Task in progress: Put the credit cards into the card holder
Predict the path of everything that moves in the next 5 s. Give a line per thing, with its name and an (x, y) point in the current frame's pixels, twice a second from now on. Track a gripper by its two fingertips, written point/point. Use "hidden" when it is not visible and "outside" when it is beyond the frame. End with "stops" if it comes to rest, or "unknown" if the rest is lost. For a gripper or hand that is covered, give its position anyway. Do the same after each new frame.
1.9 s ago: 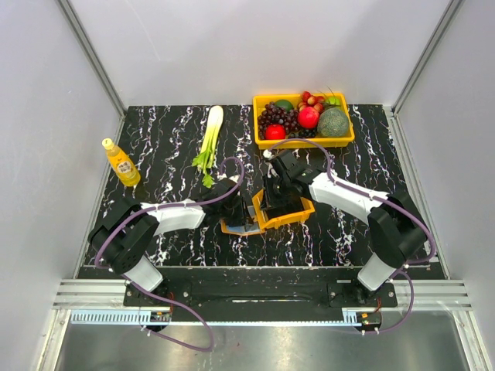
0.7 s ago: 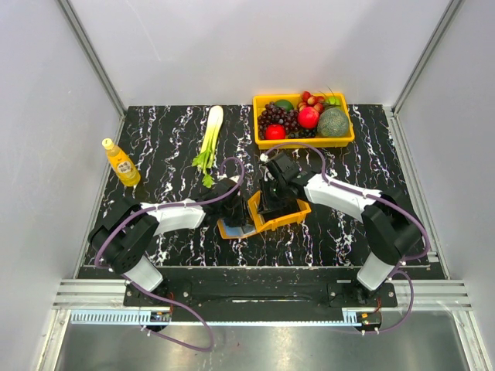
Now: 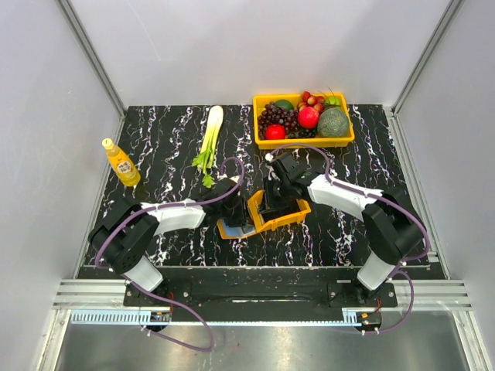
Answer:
black credit card: (261, 207) (265, 206) (262, 206) (265, 206) (268, 206) (263, 208) (253, 213) (244, 218) (240, 222) stops
robot's left gripper: (251, 224)/(253, 223) (252, 224)/(253, 223) (252, 223)/(254, 223) (252, 223)/(254, 223) (252, 223)/(254, 223) (247, 218)/(249, 217) (230, 225)/(232, 225) (224, 233)/(224, 233) (224, 233)/(224, 233) (223, 232)/(223, 232) (220, 231)/(220, 231)
robot's right gripper: (260, 211)/(260, 211) (268, 203)/(268, 203) (260, 210)/(260, 210) (264, 206)/(264, 206) (275, 199)/(275, 199) (267, 198)/(267, 198) (254, 202)/(254, 202) (245, 211)/(245, 211) (244, 217)/(244, 217) (243, 220)/(243, 220) (242, 220)/(242, 220)

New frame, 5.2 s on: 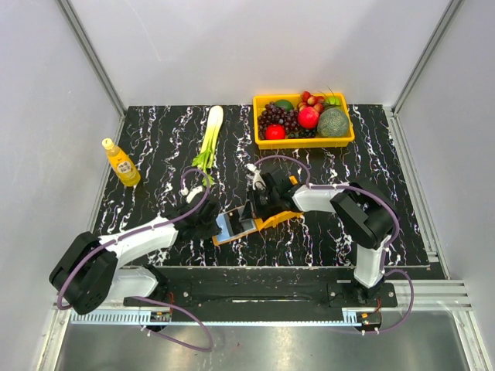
black credit card: (235, 223) (228, 225) (224, 227) (221, 228) (222, 228) (223, 227) (225, 228) stops
robot's left gripper: (218, 231)/(219, 231) (218, 230)/(218, 230) (217, 230)/(219, 229) (204, 234)/(210, 231) (209, 230)/(209, 230) (210, 229)/(210, 229) (211, 231)/(211, 231) stops
robot's right gripper: (240, 220)/(240, 220) (236, 223)/(236, 223) (233, 225)/(233, 225) (230, 228)/(230, 228) (230, 228)/(230, 228) (229, 227)/(233, 227) (241, 208)/(247, 208) (270, 202)/(277, 202) (268, 207)/(271, 207) (264, 201)/(265, 201) (268, 201)/(274, 202)

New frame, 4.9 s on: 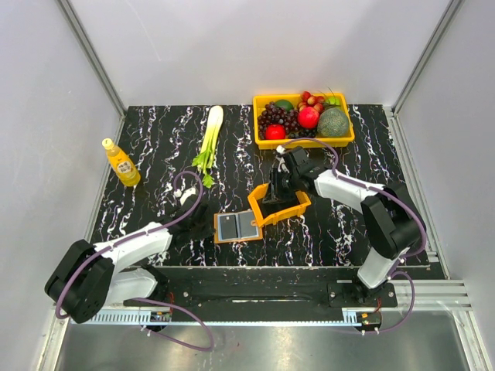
black credit card: (270, 206) (269, 205) (268, 203) (266, 202) (265, 201) stops
robot's right gripper: (265, 201)/(270, 202) (269, 205)/(273, 205) (262, 200)/(262, 200) (260, 202)/(263, 203) (261, 204)/(262, 204) (261, 204)/(261, 204) (260, 204)/(261, 204) (258, 205)/(259, 205) (257, 205)/(259, 205) (255, 206)/(258, 206) (259, 204)/(265, 204)

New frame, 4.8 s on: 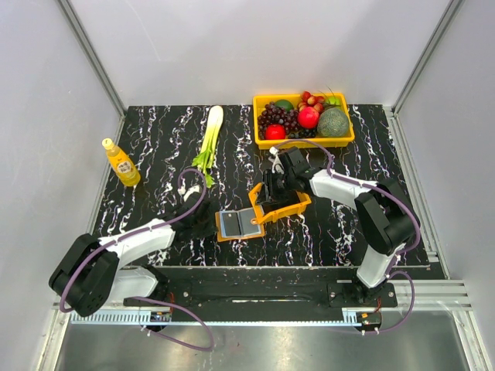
black credit card: (262, 199) (262, 199) (262, 200) (263, 200) (264, 200) (265, 200) (265, 200) (264, 200) (264, 199) (269, 191) (273, 182)
robot's right gripper: (257, 203)/(263, 204) (262, 205)/(264, 205) (260, 205)/(263, 204) (262, 204)/(262, 204) (266, 201)/(266, 201) (273, 196)/(273, 196) (273, 197)/(273, 197) (272, 201)/(272, 201) (266, 201)/(266, 201) (270, 202)/(270, 202) (274, 187)/(274, 187)

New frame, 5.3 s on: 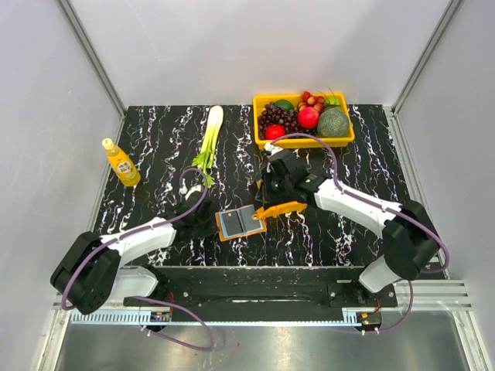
black credit card: (231, 223) (230, 224) (230, 224) (230, 224) (230, 224) (231, 224) (231, 223) (234, 221) (239, 218) (243, 214) (245, 211)
black credit card: (261, 194) (248, 210) (245, 213) (244, 213) (244, 213) (244, 214) (244, 214) (245, 213) (245, 212) (249, 206) (252, 200)
robot's left gripper: (218, 229)/(218, 229) (213, 230)/(216, 229) (222, 226)/(224, 225) (223, 228)/(226, 227) (223, 228)/(226, 227) (224, 229)/(226, 228) (223, 230)/(226, 228) (226, 226)/(229, 225) (234, 217)/(236, 217) (241, 213)/(243, 213) (248, 213)/(250, 212)
robot's right gripper: (257, 198)/(257, 198) (249, 213)/(249, 213) (246, 215)/(246, 215) (246, 215)/(246, 215) (246, 216)/(246, 216) (246, 217)/(246, 217) (246, 217)/(246, 217) (246, 217)/(246, 217) (248, 214)/(248, 214) (254, 212)/(254, 212) (256, 199)/(256, 199)

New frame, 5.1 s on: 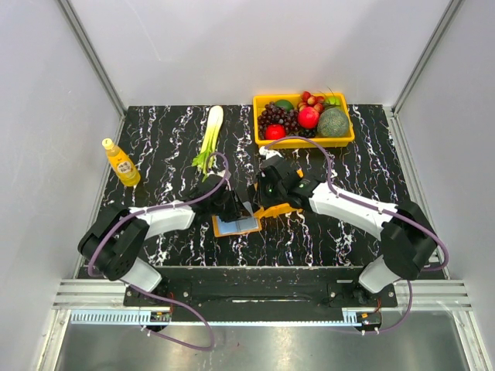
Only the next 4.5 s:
black credit card: (253, 198) (248, 204) (242, 212) stops
robot's left gripper: (247, 215)/(250, 214) (237, 209)/(242, 208) (223, 225)/(228, 224) (222, 227)/(224, 226) stops
robot's right gripper: (256, 200)/(256, 200) (249, 206)/(249, 206) (243, 213)/(243, 213) stops

